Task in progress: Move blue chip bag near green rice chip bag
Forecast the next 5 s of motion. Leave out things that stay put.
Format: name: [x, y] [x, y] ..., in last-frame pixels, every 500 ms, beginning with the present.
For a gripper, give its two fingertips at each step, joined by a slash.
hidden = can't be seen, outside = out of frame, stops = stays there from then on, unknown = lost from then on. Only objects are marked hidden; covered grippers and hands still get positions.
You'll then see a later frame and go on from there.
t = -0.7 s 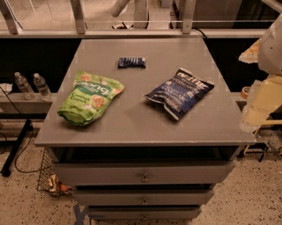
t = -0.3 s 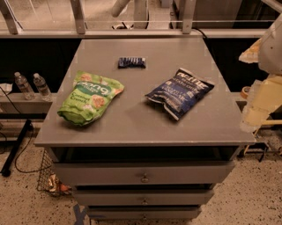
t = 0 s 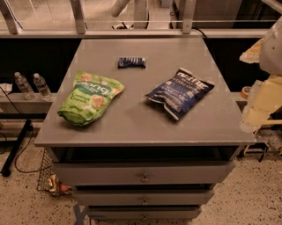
blue chip bag: [180, 93] [180, 93] [180, 93] [179, 92] [176, 91] [174, 89] [174, 89] [167, 77] [149, 52] [132, 54] [125, 69]
robot gripper: [241, 59]/[246, 130] [206, 64]/[217, 123] [179, 72]/[193, 120] [164, 82]/[177, 116] [161, 89]/[170, 112] [161, 87]/[167, 104] [162, 86]/[167, 102] [156, 67]/[159, 81] [142, 35]/[143, 51] [126, 35]/[127, 52] [117, 52]/[118, 67]

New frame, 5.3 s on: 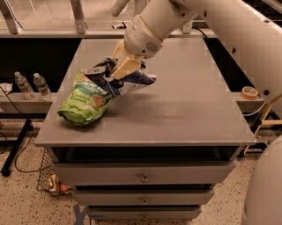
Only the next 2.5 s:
blue chip bag: [120, 78] [119, 79] [118, 80] [120, 89] [126, 97] [124, 96]
robot gripper: [111, 63]/[112, 77] [111, 64]/[112, 78] [109, 64]/[111, 78] [104, 61]/[115, 89] [103, 49]/[123, 97] [132, 54]/[148, 107]

